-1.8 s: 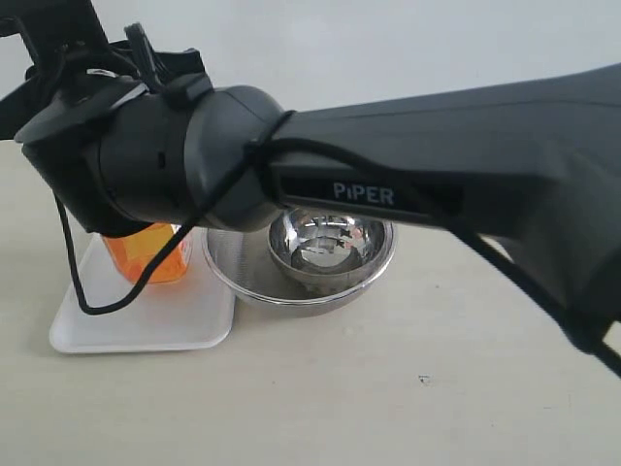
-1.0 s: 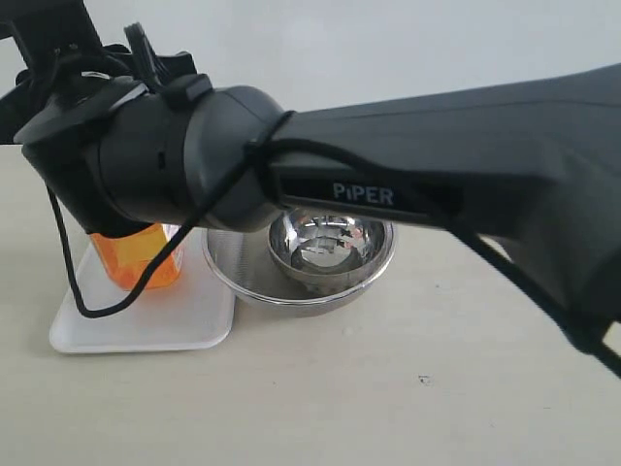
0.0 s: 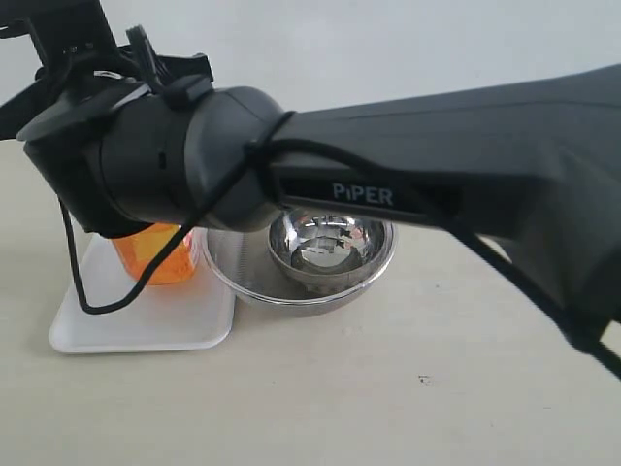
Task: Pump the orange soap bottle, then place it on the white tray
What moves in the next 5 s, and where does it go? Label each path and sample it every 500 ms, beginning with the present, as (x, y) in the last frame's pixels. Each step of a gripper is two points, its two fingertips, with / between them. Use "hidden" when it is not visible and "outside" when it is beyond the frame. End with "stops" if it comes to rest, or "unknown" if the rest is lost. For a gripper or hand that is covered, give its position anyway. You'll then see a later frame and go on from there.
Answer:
orange soap pump bottle: (137, 178) (133, 187) (131, 195) stops
robot's right gripper: (80, 73)/(122, 62) (76, 80)/(117, 69) (78, 102)/(118, 90) (76, 101)/(118, 87) (72, 83)/(116, 69) (67, 87)/(112, 72) (55, 90)/(130, 66) (46, 96)/(150, 65) (12, 56)/(127, 26) outside outside

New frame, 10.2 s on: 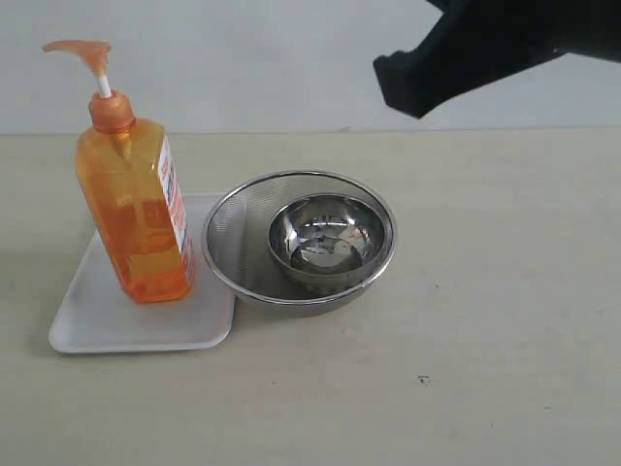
robot's right gripper: outside outside outside outside outside outside outside outside (287, 42)/(287, 42) (415, 38)/(415, 38) outside

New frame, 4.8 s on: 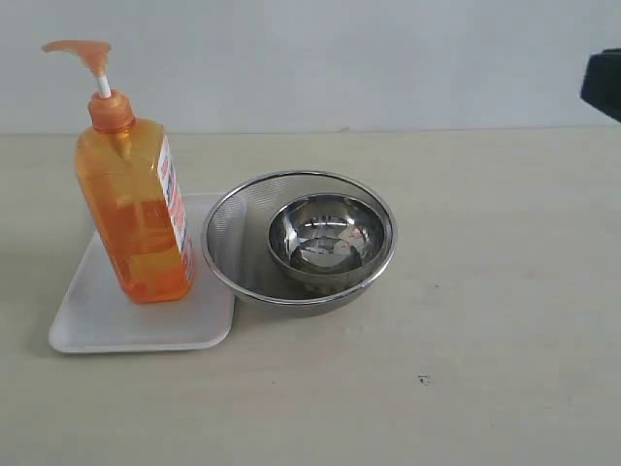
robot's right gripper: (585, 69)/(586, 68) outside outside outside outside outside stops

